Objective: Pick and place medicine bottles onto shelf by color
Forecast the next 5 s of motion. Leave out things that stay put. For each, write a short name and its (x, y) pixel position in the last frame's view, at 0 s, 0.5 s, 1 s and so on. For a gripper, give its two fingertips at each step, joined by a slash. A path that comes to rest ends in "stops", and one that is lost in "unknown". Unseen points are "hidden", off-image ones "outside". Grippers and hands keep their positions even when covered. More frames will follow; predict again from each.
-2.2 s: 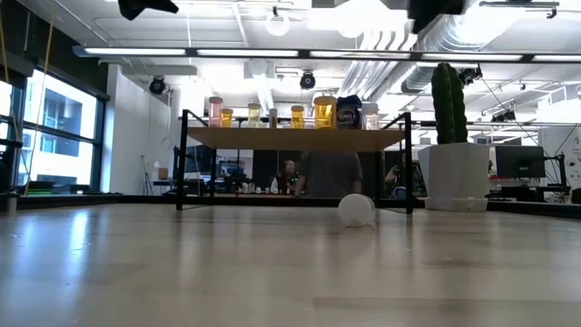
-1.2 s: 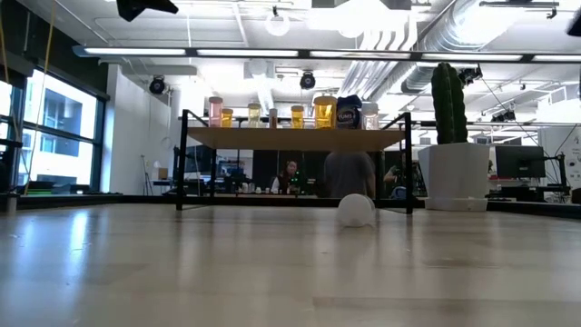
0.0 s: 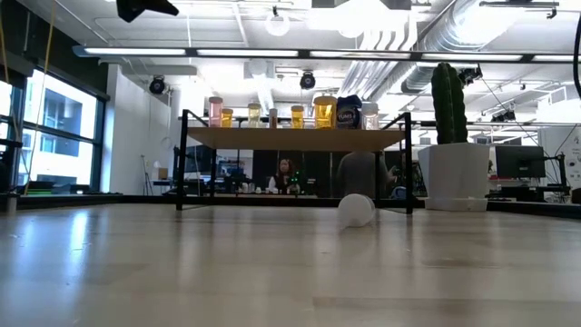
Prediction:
pink translucent pill bottle: hidden hidden hidden hidden hidden hidden (420, 122) (365, 85) (340, 58) (361, 69) (371, 93)
robot's left gripper: (178, 13)/outside (179, 14)/outside (179, 14)/outside (179, 14)/outside (179, 15)/outside (178, 18)/(181, 2) (178, 23)/(182, 10) (182, 27)/(185, 16) stops
robot's right gripper: outside outside outside outside outside outside (425, 101)/(430, 113) (337, 61)/(343, 71) (338, 47)/(344, 54) (355, 46)/(361, 51) (368, 86)/(374, 89)

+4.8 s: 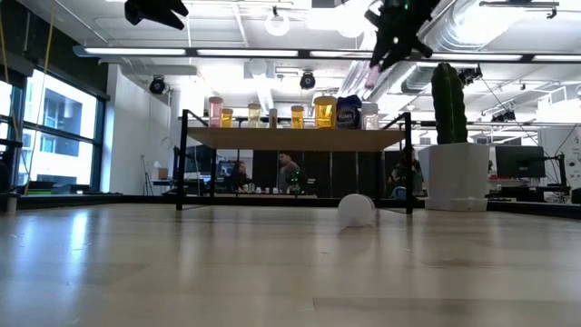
pink translucent pill bottle: (373, 75) (369, 112) (372, 119) stops
robot's left gripper: (184, 28)/(187, 16) (183, 28)/(187, 17) (182, 31)/(187, 21) (180, 32)/(186, 23) (180, 32)/(186, 23) (180, 32)/(186, 23) (180, 32)/(186, 23) (180, 32)/(186, 24) (180, 32)/(187, 19) (179, 6)/outside outside
robot's right gripper: (370, 66)/(375, 69) (366, 106)/(371, 108) (368, 116)/(372, 118) (372, 120)/(376, 122) (373, 121)/(377, 122) (374, 121)/(378, 122) (371, 120)/(378, 122) (366, 117)/(373, 119) (362, 99)/(370, 102) (361, 74)/(369, 78) (361, 59)/(369, 65)

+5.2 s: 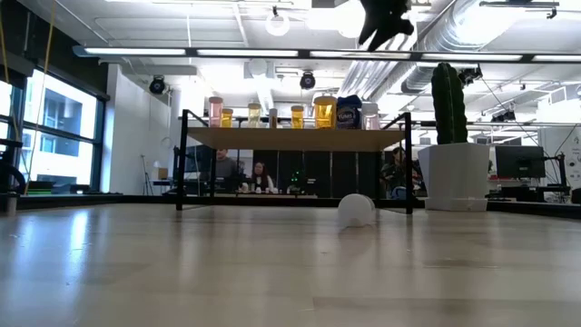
tall white medicine bottle: hidden hidden hidden hidden hidden hidden hidden hidden hidden (139, 70) (200, 43)
robot's left gripper: outside outside outside outside outside outside outside outside outside (160, 60)/(157, 41) (234, 23)/(236, 9)
robot's right gripper: (361, 47)/(369, 54) (362, 34)/(370, 43) (360, 27)/(367, 37) stops

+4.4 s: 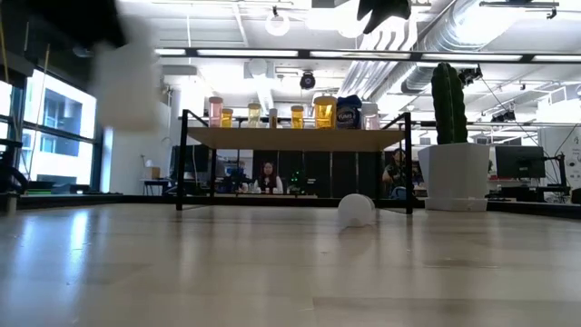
tall white medicine bottle: (127, 75) (187, 49) (248, 22) (246, 58) (239, 56) (254, 33) (265, 48) (276, 74) (279, 96) (278, 112) (277, 114)
robot's left gripper: (128, 75)/(122, 56) (227, 29)/(229, 14) (244, 24)/(245, 15) (242, 54)/(245, 51) (235, 54)/(238, 51) (250, 33)/(253, 29) (267, 31)/(270, 25) (274, 64)/(276, 58) (275, 96)/(278, 92) (273, 107)/(276, 104) (272, 107)/(276, 103)

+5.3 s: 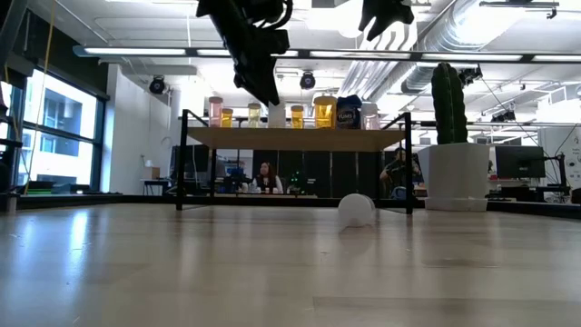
robot's left gripper: (272, 108)/(276, 104) (275, 96)/(279, 93) (264, 72)/(267, 67) (241, 61)/(241, 48) (213, 80)/(211, 66) (211, 79)/(210, 65) stops
robot's right gripper: (361, 32)/(368, 41) (361, 32)/(368, 41) (360, 32)/(369, 41) (365, 30)/(376, 41) (390, 60)/(403, 68) (413, 82)/(429, 91) (372, 103)/(397, 117) (350, 118)/(378, 133) (350, 118)/(382, 135) (371, 151)/(407, 165) (319, 122)/(350, 144)

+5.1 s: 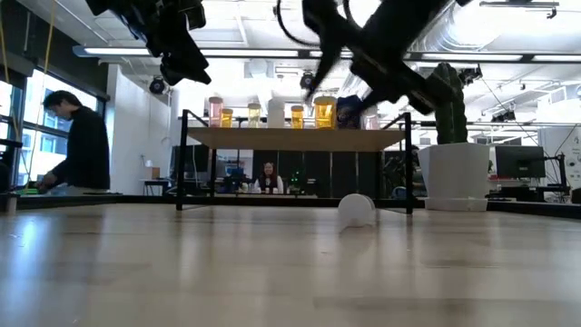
round white medicine bottle: (357, 211) (357, 211) (357, 211) (357, 211) (366, 210) (332, 177) (297, 127) (258, 70) (223, 23) (209, 11) (206, 11)
robot's left gripper: (209, 81)/(207, 68) (210, 80)/(207, 67) (210, 81)/(208, 68) (210, 81)/(207, 68) (210, 81)/(207, 68) (203, 85)/(200, 72) (194, 88)/(192, 72) (191, 70)/(179, 44) (207, 30)/outside (214, 23)/outside (211, 17)/outside
robot's right gripper: (311, 110)/(340, 132) (302, 75)/(329, 97) (327, 150)/(361, 163) (340, 183)/(376, 193) (345, 217)/(381, 225) (332, 197)/(355, 204) (284, 127)/(306, 136) (257, 79)/(276, 92) (216, 26)/(232, 45) (205, 14)/(220, 34) (199, 9)/(214, 30)

